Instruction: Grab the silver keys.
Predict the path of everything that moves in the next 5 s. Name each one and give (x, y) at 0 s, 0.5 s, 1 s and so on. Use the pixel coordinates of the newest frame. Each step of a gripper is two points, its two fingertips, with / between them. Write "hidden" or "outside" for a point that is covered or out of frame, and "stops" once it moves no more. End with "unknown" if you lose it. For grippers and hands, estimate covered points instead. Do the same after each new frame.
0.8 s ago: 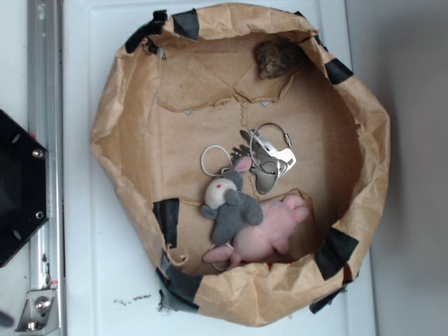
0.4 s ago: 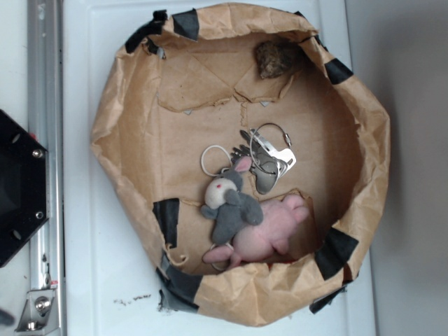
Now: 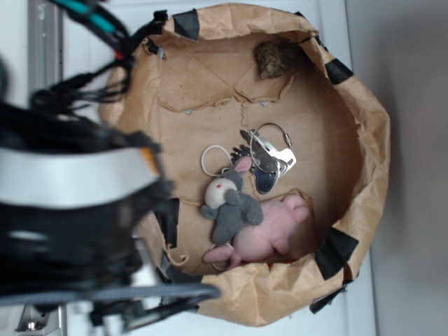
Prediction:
black robot gripper: (146, 259)/(115, 203) (182, 184)/(190, 144) (207, 139)/(237, 108) (217, 138)/(245, 108) (232, 136)/(262, 108) (251, 147)/(280, 119) (249, 155)/(278, 128) (241, 163)/(271, 136) (238, 167)/(269, 140) (242, 166)/(267, 145) (249, 162)/(263, 150)

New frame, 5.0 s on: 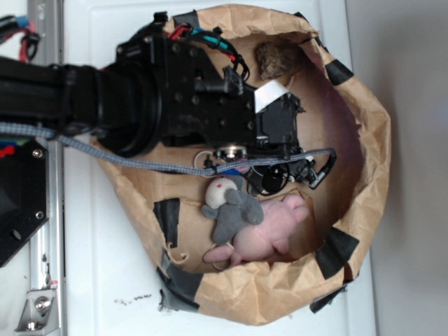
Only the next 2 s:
gray plush bunny: (232, 204) (232, 204) (232, 204) (231, 204) (221, 199)
black robot gripper: (249, 162)/(263, 150) (249, 161)/(260, 152) (250, 161)/(260, 153) (249, 160)/(259, 152) (232, 152)/(242, 144)

